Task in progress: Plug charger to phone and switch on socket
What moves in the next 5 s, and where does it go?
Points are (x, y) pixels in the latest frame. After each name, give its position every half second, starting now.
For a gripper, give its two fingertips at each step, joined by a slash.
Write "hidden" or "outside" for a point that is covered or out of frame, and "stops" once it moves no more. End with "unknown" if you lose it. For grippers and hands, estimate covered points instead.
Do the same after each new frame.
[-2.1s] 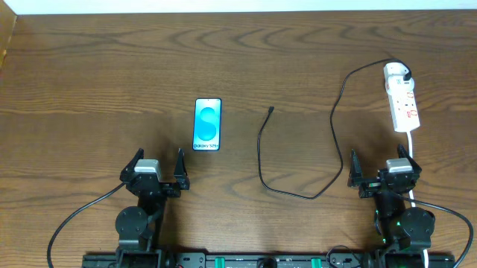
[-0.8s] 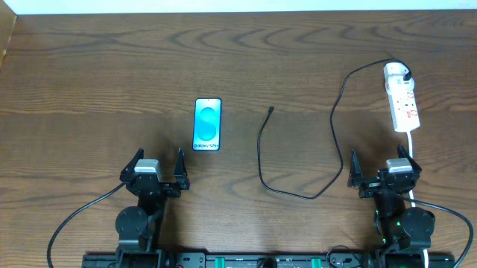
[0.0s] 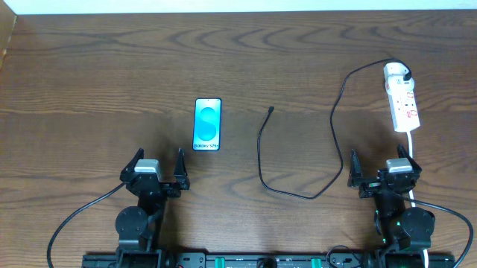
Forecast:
robot's left gripper: (143, 151)/(183, 154) (145, 148)/(184, 151) (153, 117)/(192, 123) (160, 92)/(198, 96) (167, 91)/(202, 94) (167, 92)/(202, 95) (168, 82)/(204, 84) (165, 72)/(204, 72) (181, 102)/(215, 101) (193, 117)/(224, 117) (190, 118)/(221, 119)

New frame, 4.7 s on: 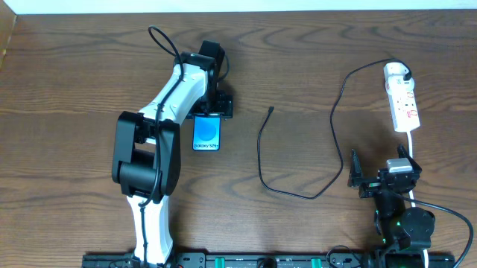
robot's left gripper: (191, 117)/(223, 117) (190, 117)/(221, 117) (189, 121)/(219, 119) (192, 123)/(215, 122) (197, 114)/(221, 110) (192, 118)/(215, 113) (193, 125)/(215, 120) stops

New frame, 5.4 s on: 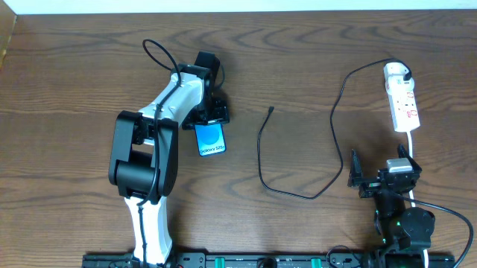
blue-screen smartphone: (209, 130) (209, 130) (209, 130) (209, 130) (209, 130) (209, 130) (210, 130) (211, 131) (214, 132) (217, 130) (217, 122)
robot's left gripper: (192, 128)/(219, 124) (192, 128)/(219, 124) (192, 128)/(219, 124) (192, 129)/(219, 125) (193, 130)/(219, 125) (193, 130)/(219, 125) (193, 130)/(219, 125) (194, 132)/(219, 124) (194, 134)/(222, 122) (202, 135)/(228, 124) (201, 120)/(227, 116)

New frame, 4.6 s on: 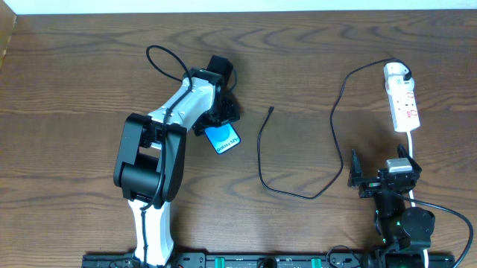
blue-screen smartphone: (218, 129) (217, 121) (214, 122) (212, 124) (210, 128) (209, 133) (208, 135) (207, 137) (208, 134) (212, 125) (218, 113)
robot's left gripper: (202, 133)/(227, 123) (200, 120)/(228, 116) (196, 122)/(221, 113) (193, 128)/(217, 119) (195, 122)/(219, 113) (190, 133)/(220, 123) (186, 141)/(216, 129) (187, 142)/(216, 131) (194, 143)/(216, 134) (198, 131)/(217, 114) (204, 123)/(216, 101)
robot's right gripper: (358, 153)/(402, 148) (358, 153)/(402, 148) (358, 153)/(402, 148) (358, 153)/(402, 148) (358, 153)/(402, 148) (358, 154)/(401, 148) (358, 154)/(402, 148) (358, 154)/(401, 148) (358, 153)/(402, 148) (358, 153)/(402, 148) (353, 142)/(392, 135)

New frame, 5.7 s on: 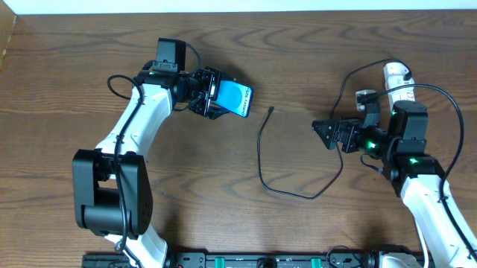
blue-screen smartphone: (227, 95) (229, 94) (228, 94) (227, 94) (259, 74) (253, 38) (241, 44) (236, 45) (232, 71) (221, 75) (220, 74)
robot's left gripper: (227, 105)/(234, 80) (233, 105)/(237, 79) (233, 105)/(237, 79) (233, 105)/(237, 78) (230, 97)/(244, 69) (229, 57)/(237, 30) (235, 43)/(239, 29) (236, 36)/(236, 35) (233, 64)/(233, 63) (228, 67)/(228, 66) (225, 66)/(226, 65)
robot's right gripper: (316, 125)/(338, 123) (298, 119)/(317, 120) (240, 94)/(260, 92) (232, 93)/(233, 93) (262, 72)/(262, 72) (257, 36)/(257, 36) (242, 42)/(242, 42) (239, 38)/(238, 48) (261, 57)/(275, 69) (264, 86)/(276, 91) (274, 96)/(282, 101)

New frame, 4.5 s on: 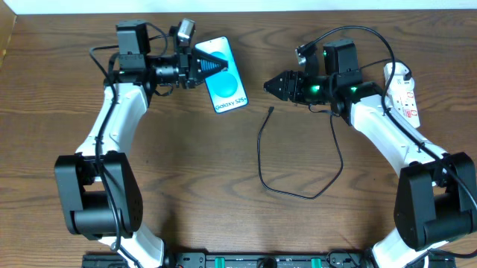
blue-screen smartphone: (221, 75) (220, 74) (219, 74) (209, 60) (201, 48) (200, 42) (201, 42) stops
black charging cable: (333, 132) (333, 132) (332, 132) (330, 131) (326, 129) (320, 124) (319, 123) stops
robot's left gripper: (228, 67)/(228, 66) (225, 66)/(226, 65) (225, 65)/(225, 64) (218, 60)/(219, 60) (208, 40)/(208, 39) (206, 34)/(207, 34) (210, 34)/(210, 34) stops
robot's right gripper: (264, 86)/(276, 91) (274, 96)/(282, 101) (255, 112)/(259, 118) (249, 97)/(249, 97) (227, 115)/(227, 115) (225, 96)/(225, 96) (227, 89)/(227, 89) (227, 89)/(227, 89) (231, 85)/(231, 85) (229, 86)/(229, 86) (226, 88)/(226, 88)

